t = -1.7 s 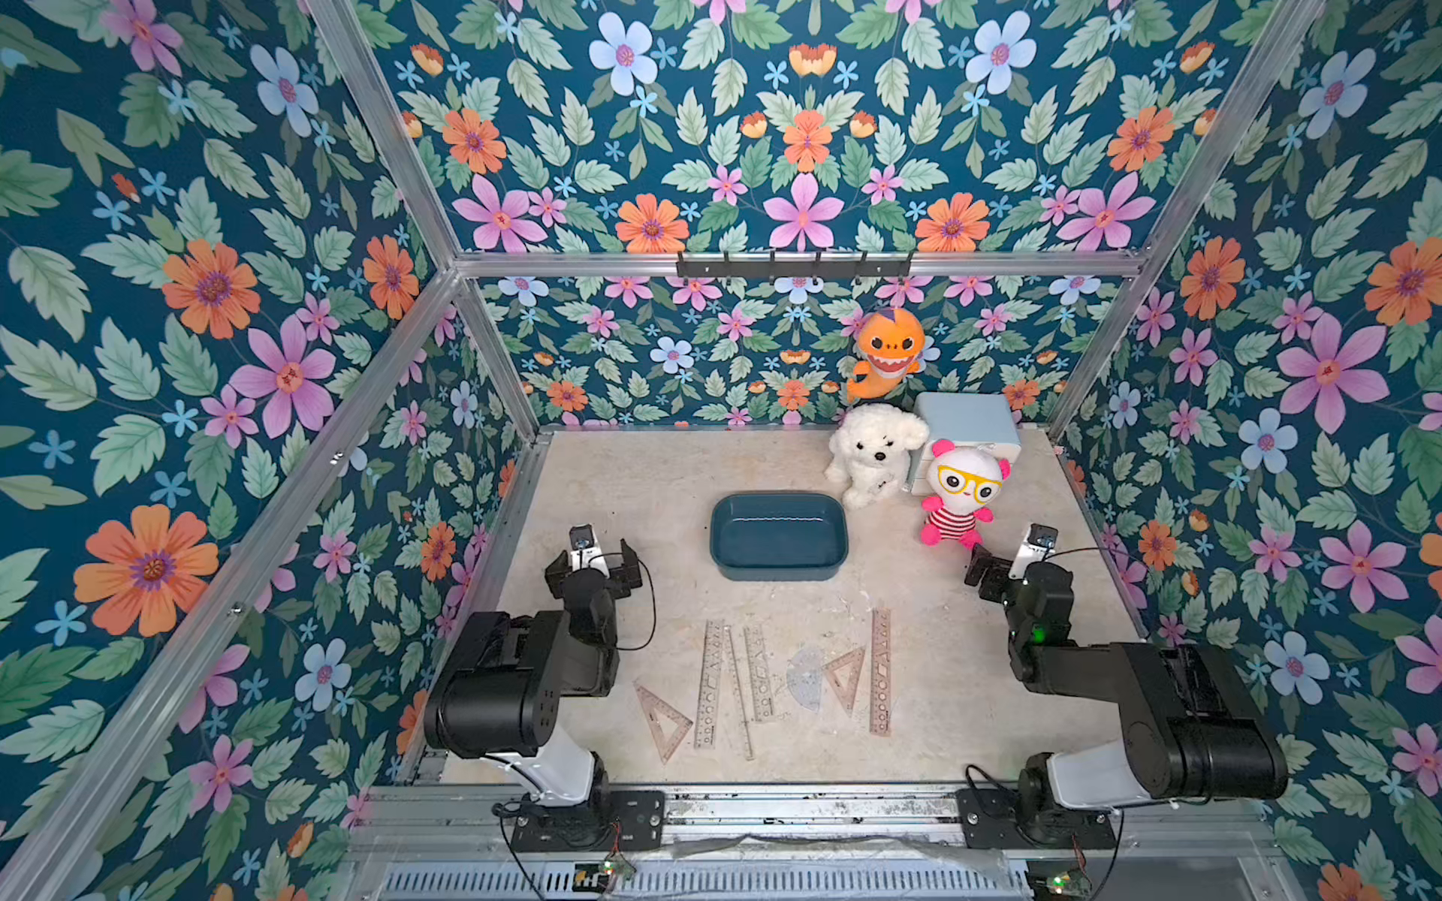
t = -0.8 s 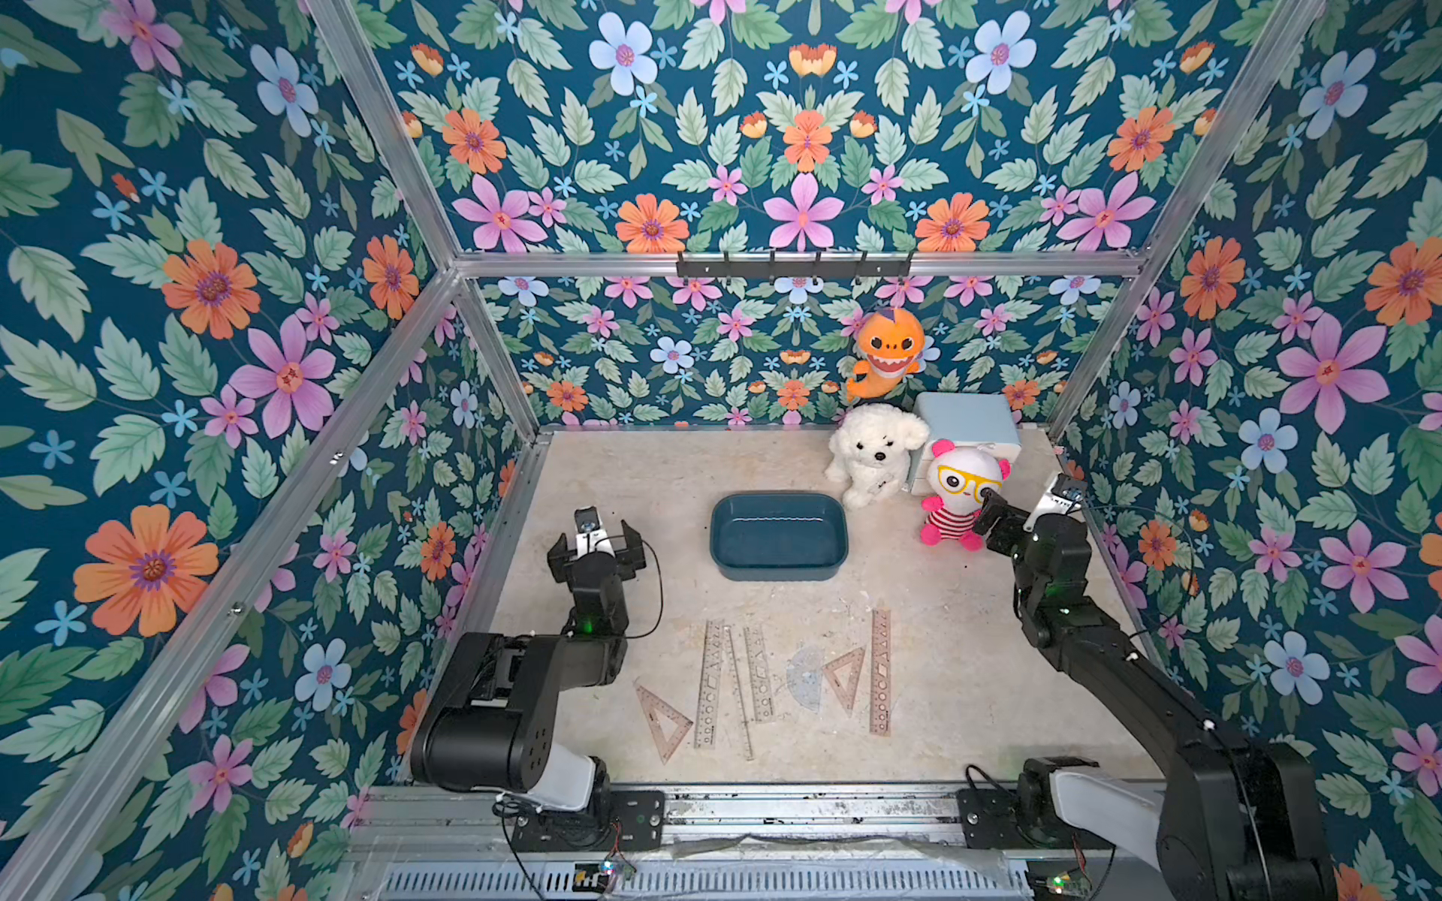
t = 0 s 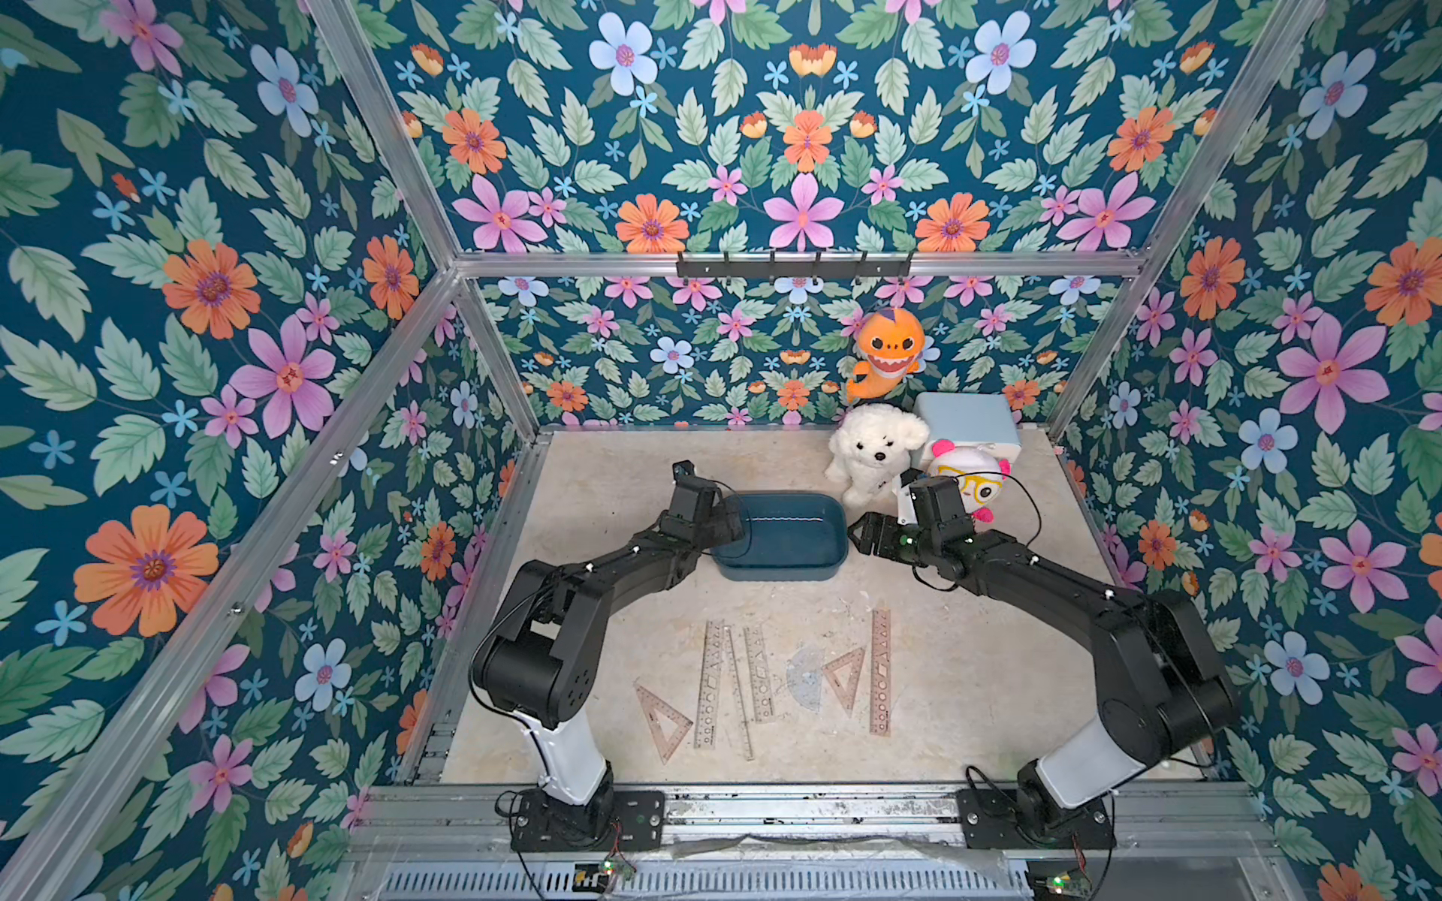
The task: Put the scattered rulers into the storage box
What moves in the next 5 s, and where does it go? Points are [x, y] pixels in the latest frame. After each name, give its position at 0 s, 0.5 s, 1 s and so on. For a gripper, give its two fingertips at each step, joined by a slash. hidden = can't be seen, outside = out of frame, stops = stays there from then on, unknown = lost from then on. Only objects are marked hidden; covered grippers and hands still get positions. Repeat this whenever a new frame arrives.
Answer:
thin clear ruler: [741, 694] [741, 694] [741, 694] [741, 694] [741, 694] [741, 694] [741, 694] [748, 696] [776, 592] [797, 510] [793, 517]
left gripper: [725, 532]/[741, 525] [738, 544]/[754, 536] [750, 556]/[766, 547] [729, 555]/[743, 546] [669, 559]/[687, 550] [656, 563]/[676, 554] [656, 563]/[678, 556] [656, 561]/[678, 554] [671, 546]/[684, 534] [683, 534]/[690, 518] [685, 534]/[692, 519]
right gripper: [852, 541]/[854, 525] [861, 595]/[865, 577] [870, 649]/[876, 628] [820, 666]/[834, 650] [725, 669]/[750, 664] [719, 678]/[753, 673] [717, 685]/[755, 678] [730, 683]/[748, 680] [763, 591]/[777, 586] [788, 519]/[799, 513] [785, 526]/[796, 519]

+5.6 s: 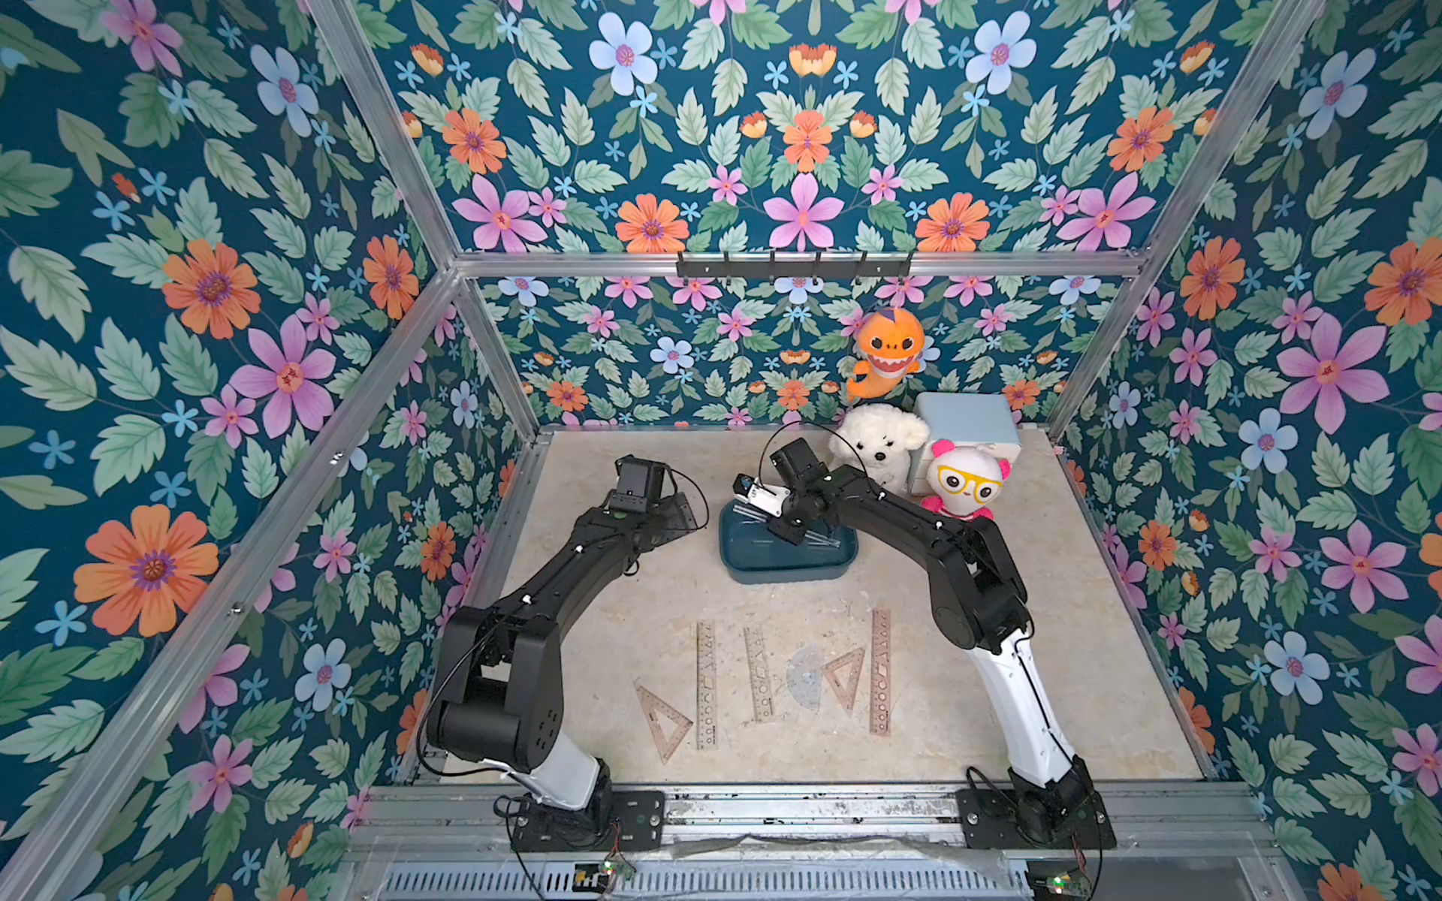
left gripper: [687, 534]/[694, 520] [687, 536]/[694, 523] [687, 538]/[694, 525] [692, 541]/[699, 527] [692, 543]/[699, 529] [692, 543]/[699, 529] [680, 591]/[689, 578] [661, 614]/[671, 601] [640, 609]/[654, 596] stops
right gripper: [782, 534]/[793, 527] [781, 545]/[792, 538] [780, 556]/[791, 550] [777, 559]/[791, 550] [769, 544]/[793, 533] [771, 541]/[798, 532] [735, 621]/[761, 610] [701, 679]/[730, 666] [689, 697]/[719, 684] [695, 689]/[719, 678] [701, 669]/[721, 660]

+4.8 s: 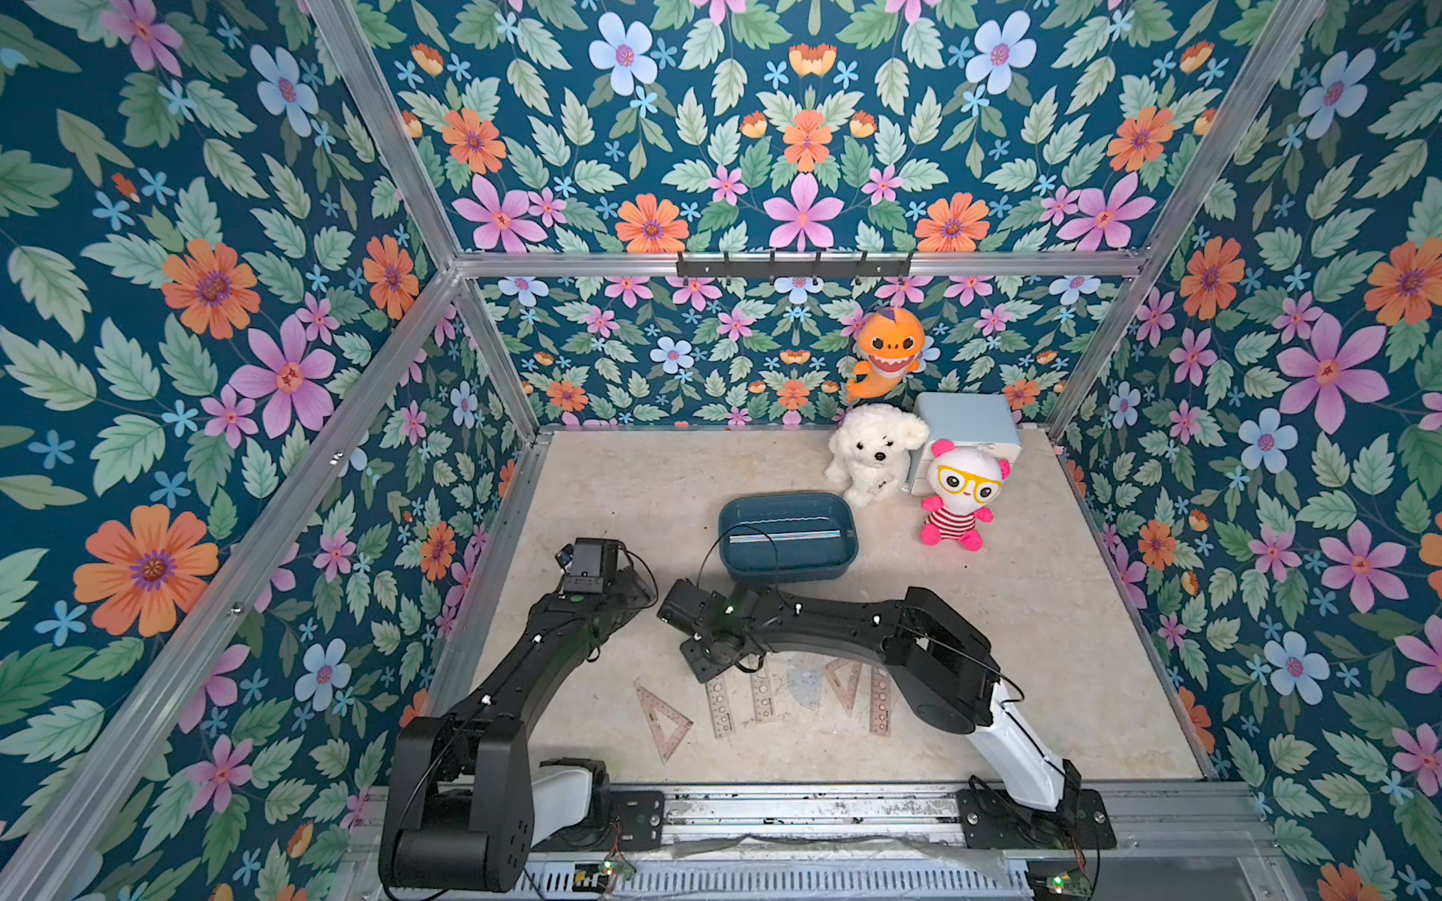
long clear stencil ruler: [712, 676] [712, 676] [712, 676] [712, 676] [712, 676] [702, 663] [692, 651] [691, 651] [687, 646] [704, 638] [701, 642]
left gripper: [635, 608]/[651, 595] [650, 617]/[662, 603] [671, 620]/[680, 607] [674, 616]/[683, 602] [638, 601]/[649, 588] [630, 598]/[641, 585] [622, 595]/[633, 581] [638, 602]/[672, 575] [640, 613]/[676, 586] [638, 623]/[676, 598] [638, 637]/[680, 612]
right gripper: [701, 680]/[719, 671] [701, 653]/[725, 644] [724, 671]/[750, 658] [715, 689]/[742, 675] [703, 694]/[728, 680] [691, 671]/[711, 663] [678, 649]/[694, 646] [712, 698]/[733, 707] [717, 689]/[737, 698] [719, 651]/[737, 662] [729, 676]/[749, 685]

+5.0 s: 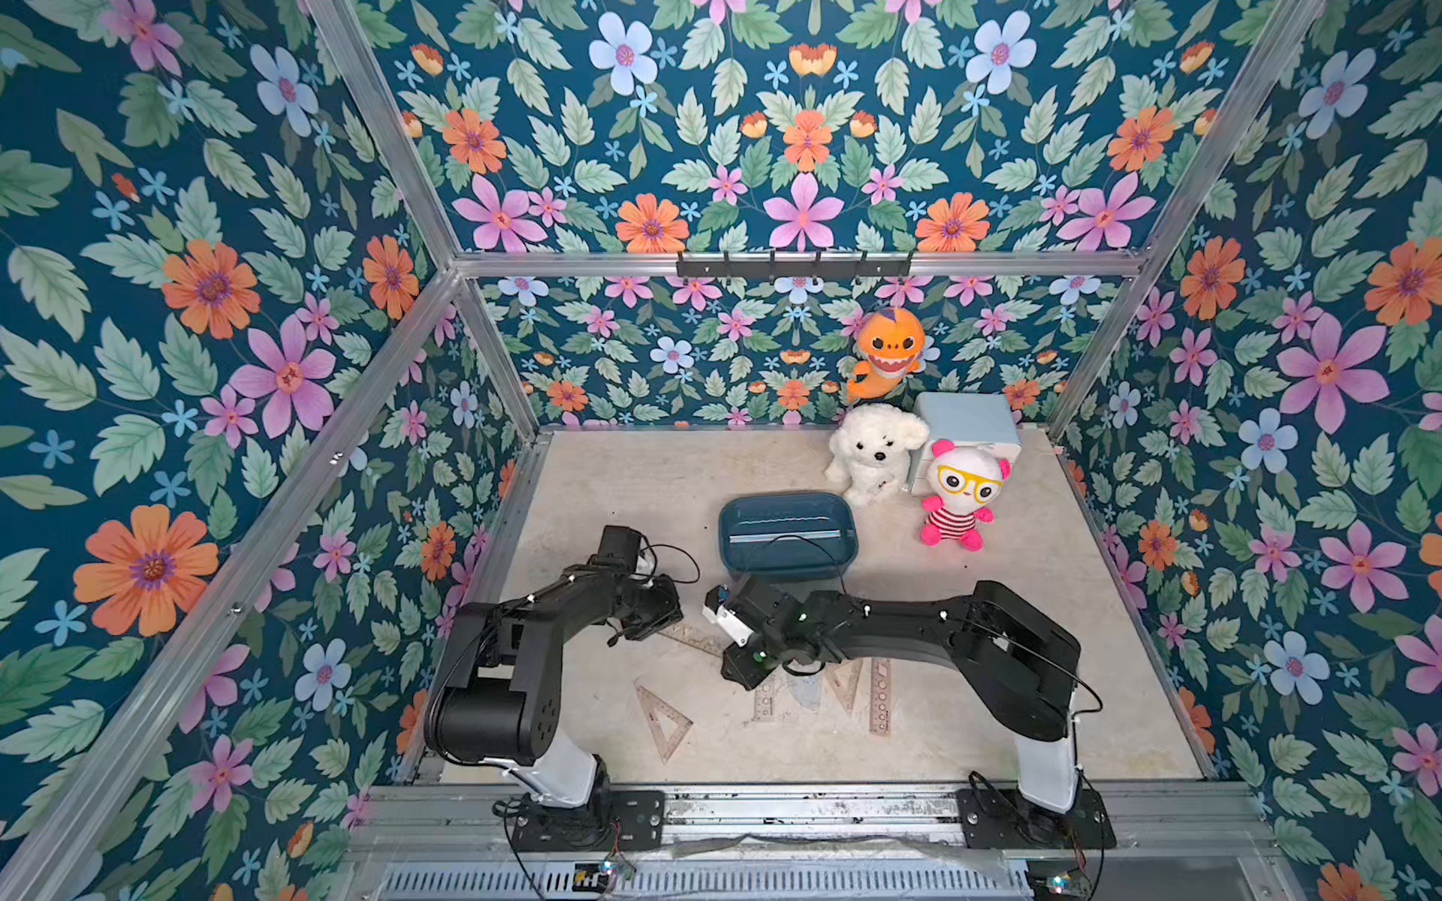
left gripper: [638, 637]/[680, 613] [640, 649]/[687, 624] [643, 653]/[691, 629] [639, 662]/[687, 632] [645, 658]/[694, 626] [653, 654]/[701, 621] [675, 647]/[713, 615] [655, 657]/[697, 623] stops
right gripper: [730, 678]/[750, 687] [714, 646]/[732, 658] [700, 618]/[718, 631] [710, 628]/[730, 639] [711, 638]/[730, 650] [708, 640]/[729, 652] [701, 644]/[724, 657] [713, 642]/[734, 654] [709, 632]/[729, 644] stops

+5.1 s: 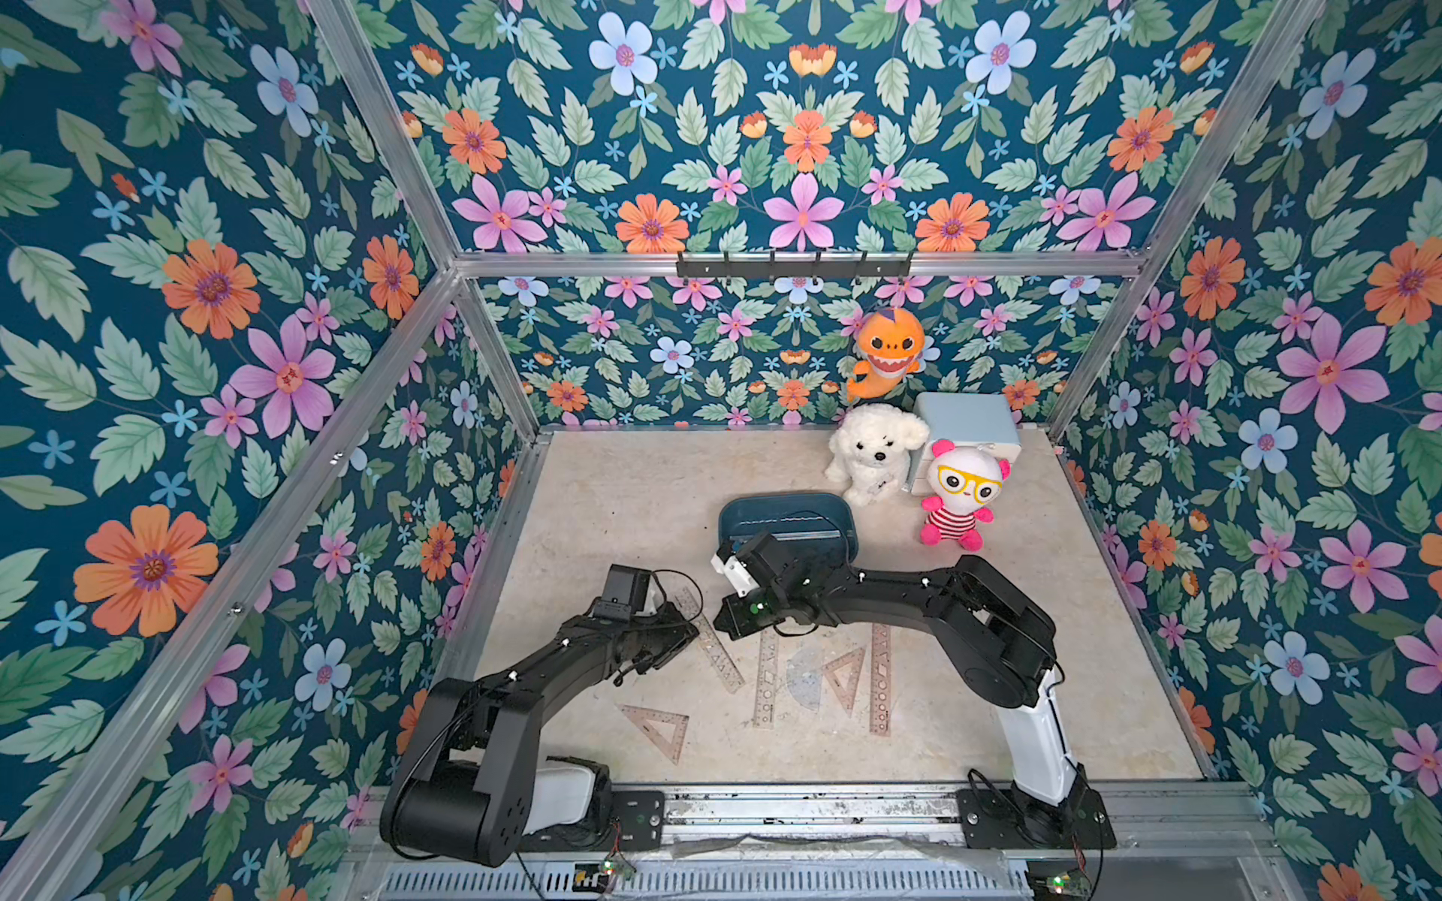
long clear stencil ruler: [707, 637] [710, 640] [707, 638] [705, 637] [702, 637] [699, 632] [702, 614] [725, 596] [737, 585] [749, 565] [761, 541]
left gripper: [653, 667]/[699, 631] [660, 658]/[703, 622] [664, 655]/[704, 619] [667, 653]/[705, 617] [669, 651]/[705, 617] [680, 640]/[700, 623] [697, 612]/[704, 604] [726, 586]/[730, 579] [738, 576]/[740, 569] [732, 560]/[736, 548] [724, 541]/[728, 523]
right gripper: [714, 626]/[735, 640] [714, 635]/[735, 649] [711, 632]/[732, 646] [710, 634]/[730, 646] [706, 635]/[728, 648] [705, 635]/[728, 649] [743, 578]/[769, 593] [751, 542]/[778, 561] [747, 536]/[759, 547] [764, 522]/[771, 530] [786, 505]/[792, 512]

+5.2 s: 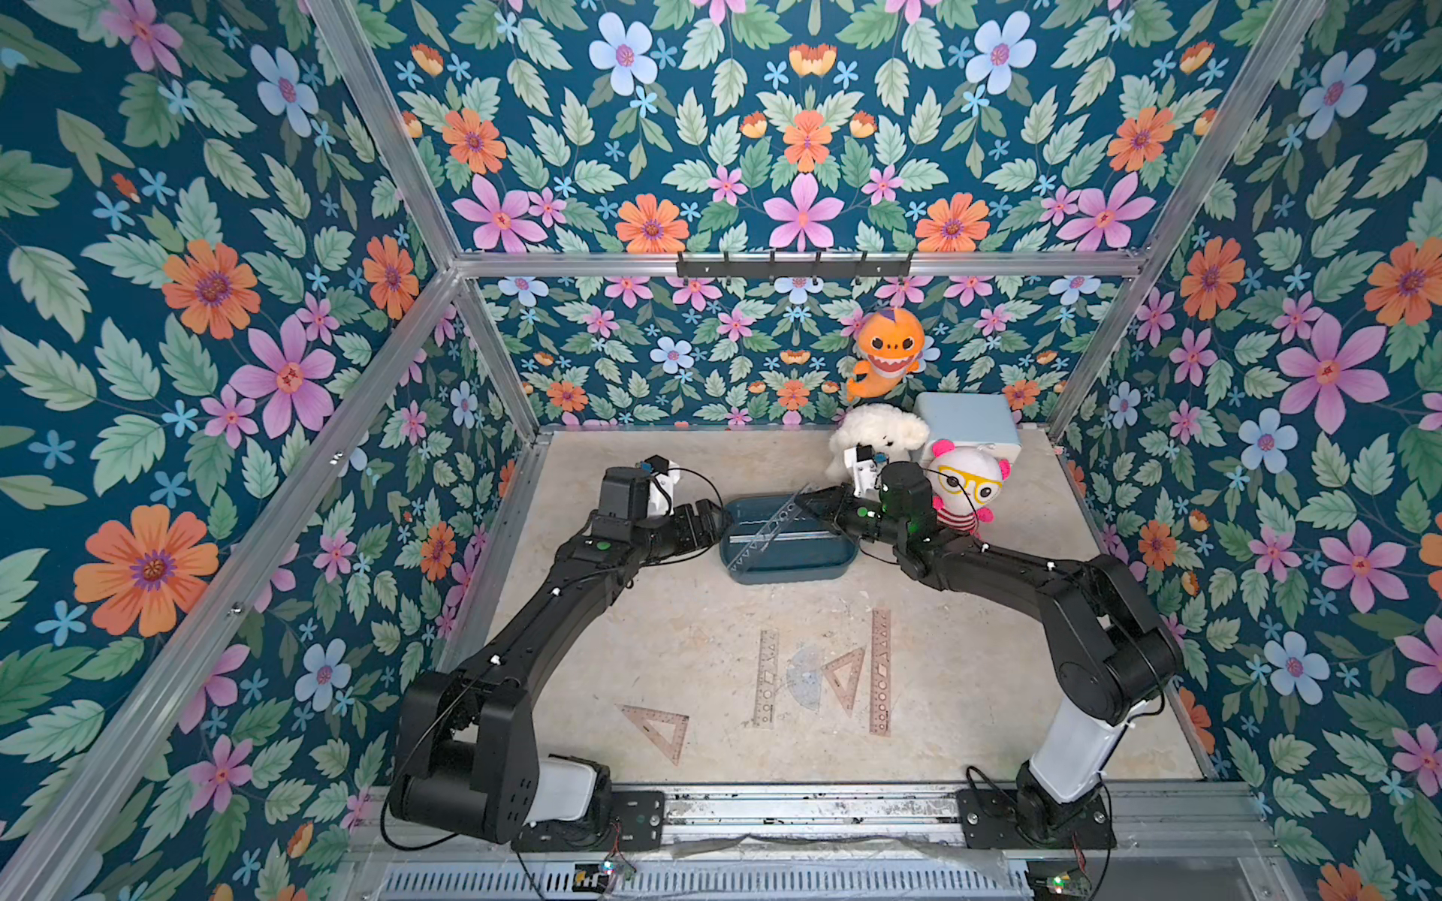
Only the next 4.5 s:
left gripper: [721, 534]/[725, 514] [717, 536]/[720, 514] [717, 536]/[719, 514] [717, 536]/[719, 514] [728, 571]/[733, 552] [742, 618]/[751, 603] [748, 632]/[756, 617] [733, 640]/[745, 626] [719, 642]/[738, 621] [717, 635]/[741, 606]
right gripper: [795, 498]/[800, 505] [801, 496]/[807, 505] [793, 497]/[801, 509] [794, 488]/[804, 507] [783, 544]/[798, 568] [772, 632]/[790, 657] [768, 661]/[788, 686] [748, 662]/[768, 683] [727, 672]/[753, 690] [719, 689]/[755, 707]

